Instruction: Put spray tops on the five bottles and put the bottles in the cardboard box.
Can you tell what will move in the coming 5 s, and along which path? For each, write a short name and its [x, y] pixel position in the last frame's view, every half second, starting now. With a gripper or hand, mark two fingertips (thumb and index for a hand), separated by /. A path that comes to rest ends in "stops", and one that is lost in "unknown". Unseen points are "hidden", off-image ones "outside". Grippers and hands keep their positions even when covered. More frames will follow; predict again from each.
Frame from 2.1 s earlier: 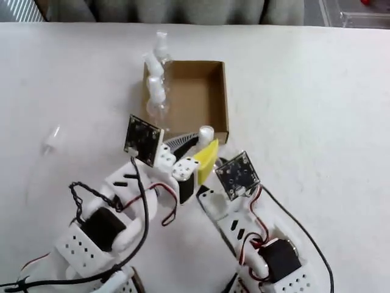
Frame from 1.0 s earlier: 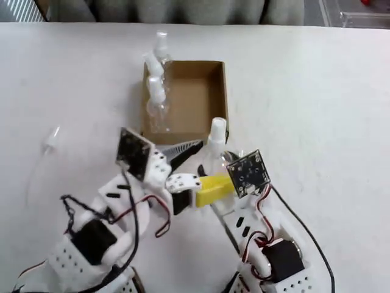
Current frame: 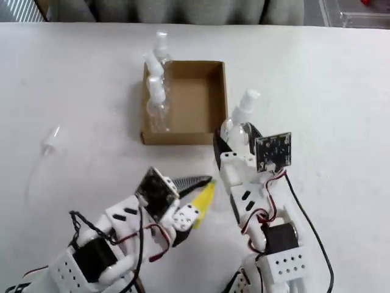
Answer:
clear spray bottle: [235, 134] [232, 134] [229, 139] [231, 144] [232, 142] [229, 127] [224, 105] [218, 84] [214, 73] [213, 71] [213, 70]
left gripper: [212, 178]/[215, 181] [222, 182]/[225, 186] [215, 174]/[218, 178] [206, 167]/[210, 171] [174, 161]/[178, 163] [132, 157]/[137, 160] [130, 163]/[134, 165] stops
right gripper: [216, 129]/[247, 123] [214, 128]/[239, 125] [210, 132]/[236, 126] [211, 135]/[239, 129] [213, 131]/[239, 126] [212, 117]/[237, 112] [204, 98]/[229, 92] [203, 79]/[227, 73] [202, 65]/[226, 61] [201, 62]/[225, 58] [200, 62]/[224, 58]
hand on the right: outside outside outside outside outside outside outside outside [234, 276]/[246, 268] [231, 273]/[245, 266] [227, 266]/[245, 261]

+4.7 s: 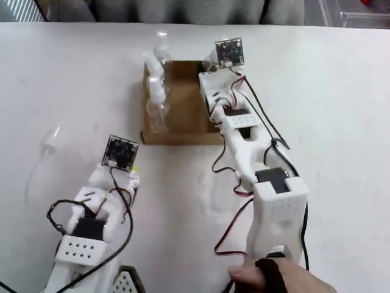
hand on the right: [229, 270]/[245, 264] [227, 264]/[245, 259] [223, 261]/[243, 257] [221, 265]/[235, 271] [220, 267]/[228, 282] [223, 269]/[229, 283] [227, 270]/[233, 282] [230, 269]/[235, 280] [231, 255]/[234, 278] [228, 248]/[234, 276] [226, 249]/[235, 275]

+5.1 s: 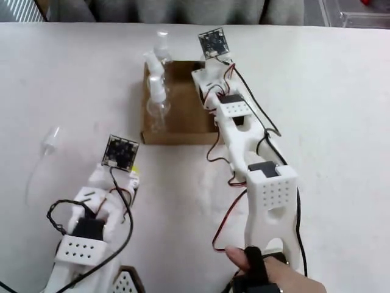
clear spray bottle: [210, 64] [210, 65] [211, 64] [214, 63] [215, 62] [215, 62] [216, 62] [218, 61] [218, 57] [215, 54] [210, 53]
clear spray bottle: [158, 104] [158, 104] [158, 104] [158, 104] [159, 104] [159, 104] [159, 104] [160, 103] [160, 103] [163, 105] [178, 118]
clear spray bottle: [157, 83] [157, 83] [158, 83] [158, 82] [159, 82] [159, 82] [159, 82] [160, 82] [160, 81] [161, 84] [166, 101]
clear spray bottle: [161, 63] [161, 63] [162, 63] [163, 63] [163, 63] [163, 63] [164, 63] [165, 62] [165, 62] [165, 64] [168, 78]
brown cardboard box: [185, 103] [185, 103] [185, 103] [186, 103] [186, 103] [186, 103] [187, 103] [187, 103] [188, 103] [190, 104] [194, 110]
right gripper: [196, 63]/[228, 57] [195, 64]/[228, 58] [195, 68]/[229, 60] [196, 74]/[229, 64] [197, 75]/[229, 64] [197, 75]/[230, 63] [197, 75]/[231, 64] [199, 74]/[233, 65] [200, 73]/[234, 62] [200, 72]/[229, 61] [199, 71]/[225, 63]
hand on the right: [225, 249]/[235, 275] [225, 250]/[236, 276] [225, 248]/[236, 275] [226, 245]/[236, 273] [226, 244]/[236, 273] [227, 243]/[235, 272] [232, 240]/[235, 271] [238, 239]/[233, 272] [230, 249]/[231, 278] [223, 260]/[235, 279] [223, 268]/[238, 279]

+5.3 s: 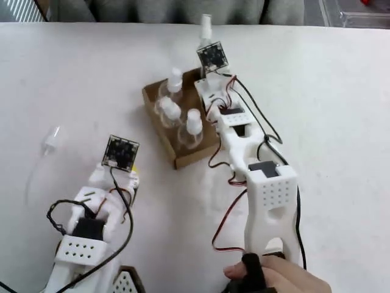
clear spray bottle: [171, 90] [175, 90] [179, 89] [181, 90] [179, 91] [180, 90] [182, 93] stops
hand on the right: [224, 270]/[239, 280] [223, 271]/[234, 273] [222, 272]/[230, 267] [220, 274]/[224, 264] [216, 277]/[219, 266] [225, 278]/[225, 267] [229, 279]/[228, 270] [223, 271]/[231, 265] [222, 268]/[234, 262] [221, 268]/[234, 263] [223, 266]/[236, 264]

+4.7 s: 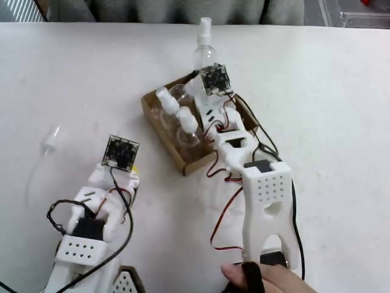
clear spray bottle: [205, 55] [205, 55] [208, 54] [210, 54] [210, 53] [211, 52] [210, 49] [209, 46] [206, 44] [204, 41] [205, 37]
clear spray bottle: [182, 93] [182, 93] [182, 92] [182, 92] [182, 92] [183, 92] [181, 92] [178, 94] [176, 94] [174, 94] [171, 93]
right gripper: [194, 71]/[218, 63] [195, 70]/[218, 63] [197, 70]/[222, 62] [199, 69]/[224, 62] [199, 67]/[224, 60] [199, 64]/[224, 58] [198, 61]/[224, 55] [196, 58]/[223, 51] [193, 56]/[220, 49] [191, 54]/[217, 47] [190, 46]/[218, 39]
hand on the right: [221, 267]/[234, 264] [225, 264]/[238, 264] [229, 264]/[227, 270] [234, 267]/[229, 270] [236, 269]/[230, 268] [238, 271]/[231, 265] [231, 274]/[225, 265] [218, 278]/[214, 268] [218, 272]/[212, 263] [219, 266]/[212, 259] [218, 270]/[211, 264]

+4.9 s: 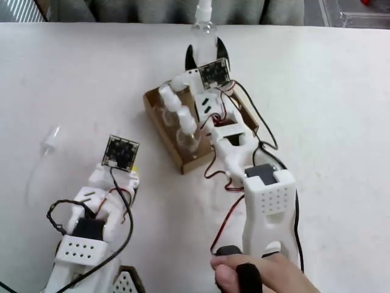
clear spray bottle: [205, 36] [206, 42] [207, 47] [207, 39] [207, 37] [203, 34] [203, 36] [201, 39] [206, 44] [237, 66] [284, 97]
right gripper: [190, 45]/[218, 37] [191, 54]/[219, 47] [192, 63]/[219, 57] [192, 57]/[220, 51] [193, 58]/[221, 52] [188, 53]/[217, 47] [188, 59]/[217, 52] [186, 64]/[216, 57] [191, 68]/[220, 61] [220, 88]/[249, 84] [265, 121]/[294, 120]
hand on the right: [218, 268]/[211, 261] [219, 277]/[211, 273] [219, 286]/[211, 284] [219, 292]/[211, 291] outside outside outside outside outside outside outside

